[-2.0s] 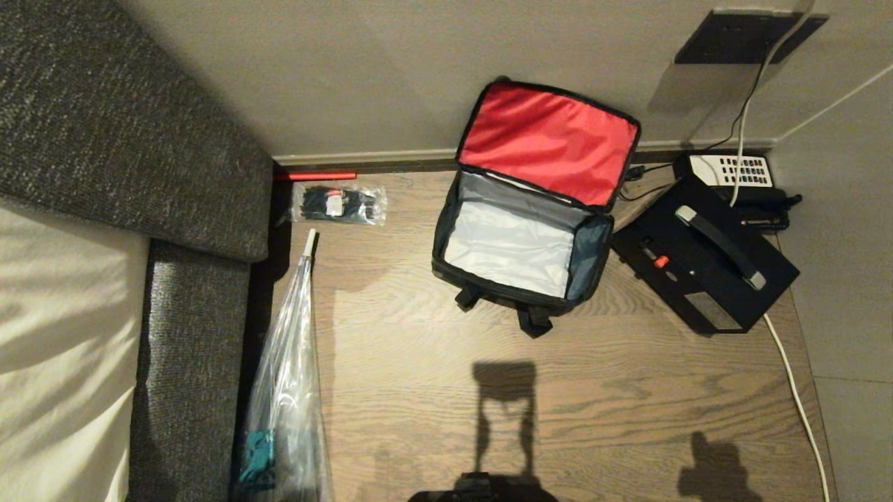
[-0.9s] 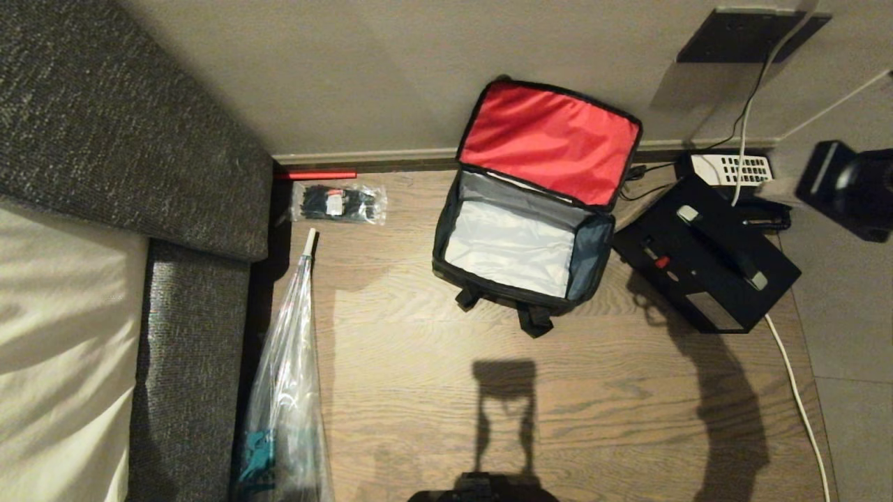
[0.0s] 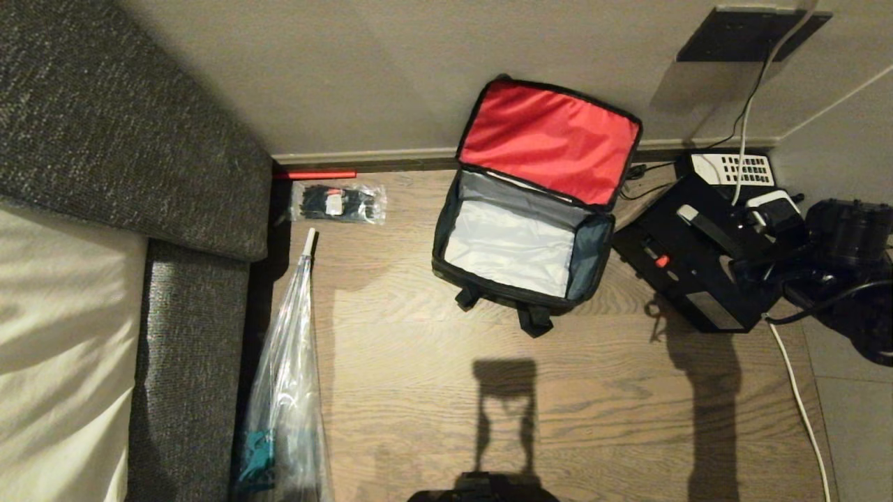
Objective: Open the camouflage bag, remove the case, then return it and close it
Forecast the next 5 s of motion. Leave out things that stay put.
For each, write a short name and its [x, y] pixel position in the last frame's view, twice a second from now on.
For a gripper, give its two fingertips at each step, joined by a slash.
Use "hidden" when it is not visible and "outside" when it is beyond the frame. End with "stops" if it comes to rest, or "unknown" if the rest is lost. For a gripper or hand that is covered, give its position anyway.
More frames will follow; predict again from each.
black case with handle: [705, 254] [705, 254] [705, 254] [705, 254] [705, 254] [706, 253] [711, 251] [712, 251] [713, 249] [727, 237] [759, 216]
robot's right gripper: [731, 263]/[790, 244] [746, 269]/[806, 232] [729, 251]/[789, 217] [714, 243]/[777, 209] [714, 251]/[776, 218] [730, 227]/[794, 198] [752, 228]/[813, 199] [764, 228]/[798, 212] [778, 220]/[788, 215] [810, 192]/[821, 187] [886, 166]/outside

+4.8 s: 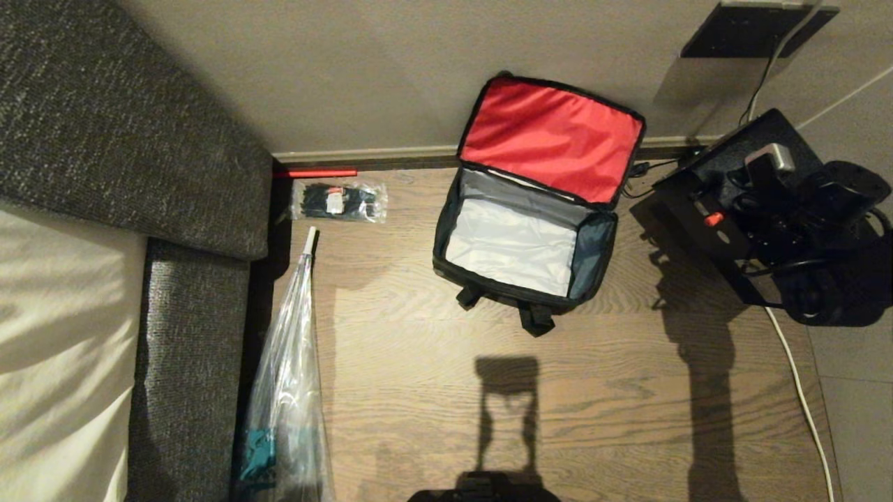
black case with handle: [749, 216] [774, 215] [736, 198] [678, 185] [611, 180] [576, 184] [557, 185] [543, 193] [538, 203] [536, 217] [539, 218]
robot's right gripper: [860, 170]/[870, 165] [888, 150]/outside [835, 122]/[848, 114] [755, 107]/[767, 98] [664, 111]/[674, 103] [611, 122]/[619, 113] [581, 126]/[589, 117] [558, 139]/[566, 129] [551, 151]/[558, 143] [550, 169]/[557, 161] [549, 171]/[555, 163]

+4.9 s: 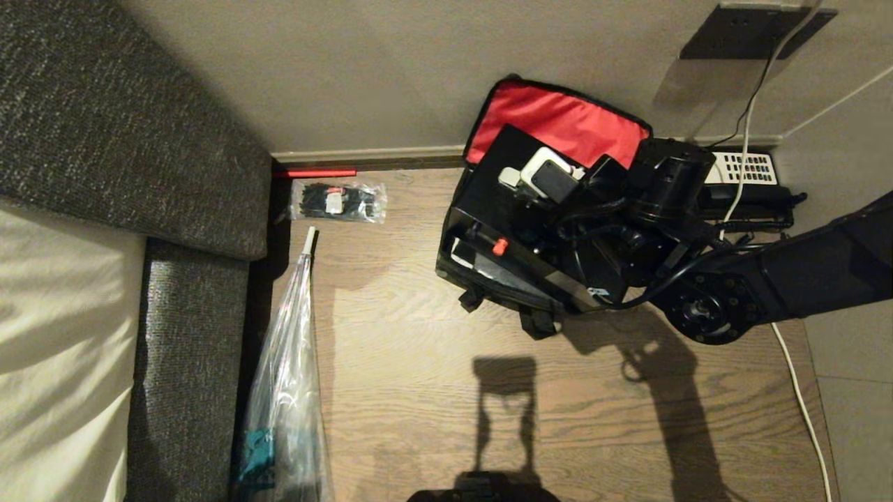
camouflage bag with red-lined lid: [539, 205] [539, 204] [544, 211] [543, 215] [544, 218] [544, 221] [543, 224] [544, 228] [544, 231] stops
black case with handle: [539, 219] [540, 216] [546, 231] [543, 239] [542, 244] [541, 247] [534, 255] [533, 261] [531, 267] stops
robot's right gripper: [551, 171]/[558, 163] [553, 166]/[560, 157] [554, 184]/[560, 176] [550, 199]/[556, 190] [550, 203]/[556, 195] [548, 209]/[554, 201] [535, 219]/[540, 212] [532, 228]/[537, 222] [531, 236]/[536, 229] [530, 242]/[534, 236] [523, 253]/[540, 229]

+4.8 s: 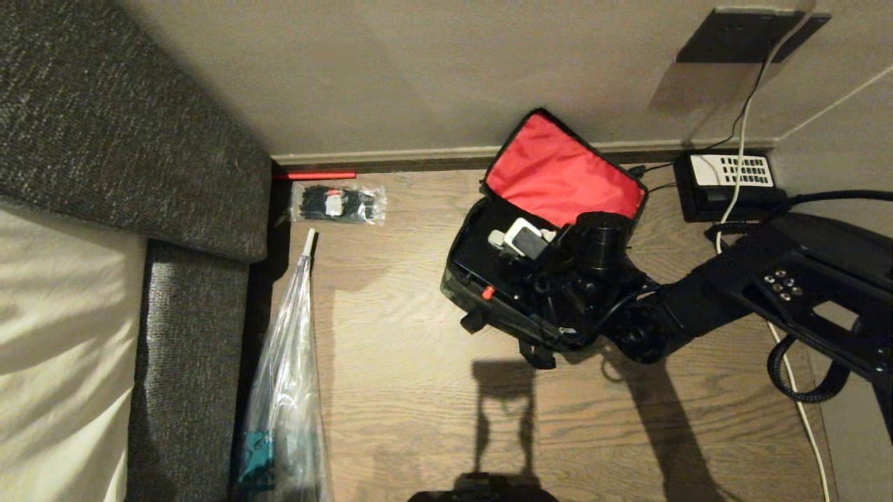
robot's right gripper: [526, 246]/[536, 233] [522, 264]/[547, 229] [537, 299]/[567, 245] [598, 309]/[651, 261] [608, 285]/[665, 285] [616, 282]/[671, 286] [626, 293]/[682, 298] [618, 293]/[671, 298] [624, 296]/[646, 299] [629, 297]/[630, 297] [634, 279]/[635, 279]

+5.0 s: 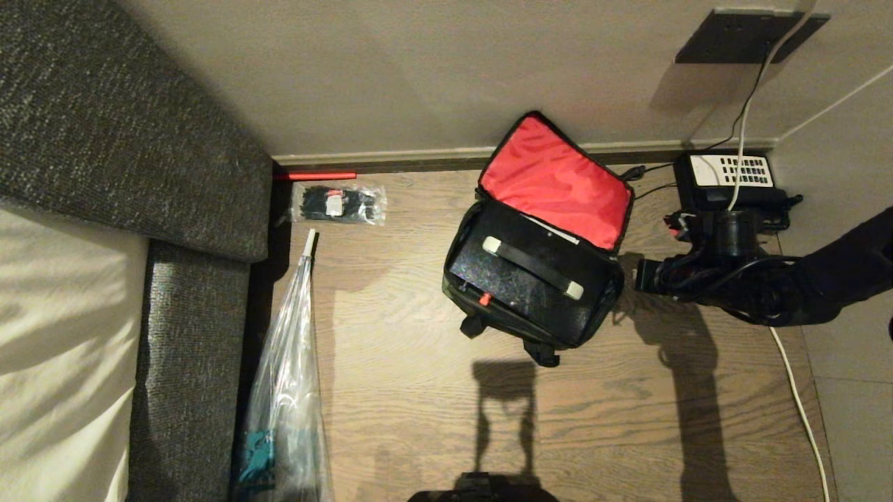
robot's right gripper: [634, 279]/[635, 279] [633, 282]/[634, 282] [611, 290]/[641, 291] [597, 288]/[635, 290] [589, 289]/[631, 291] [593, 282]/[617, 284] [604, 283]/[605, 283] [614, 272]/[615, 272] [620, 276]/[621, 276] [620, 284]/[621, 284] [609, 297]/[638, 294]

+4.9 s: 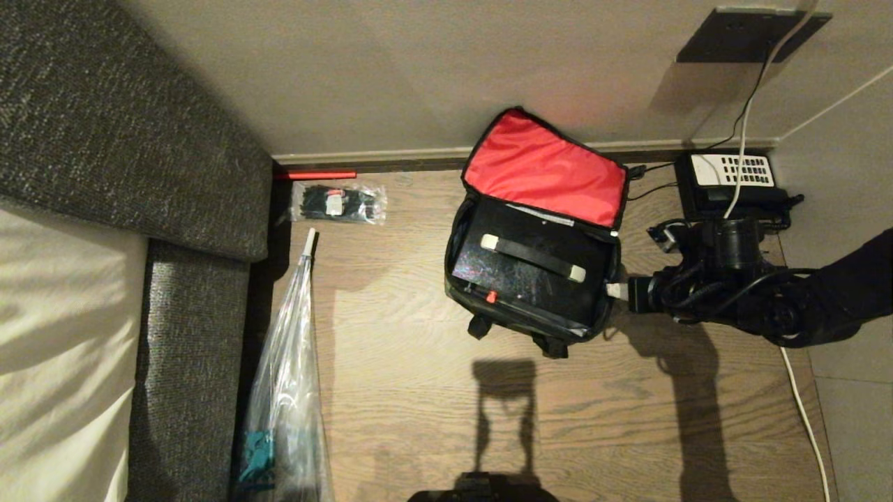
robot's right gripper: [610, 294]/[635, 291] [607, 320]/[648, 307] [535, 329]/[580, 317] [505, 345]/[553, 326] [488, 340]/[534, 313] [485, 346]/[529, 316] [491, 355]/[534, 324] [490, 354]/[533, 323] [482, 370]/[527, 342] [474, 400]/[525, 373] [470, 364]/[519, 338]

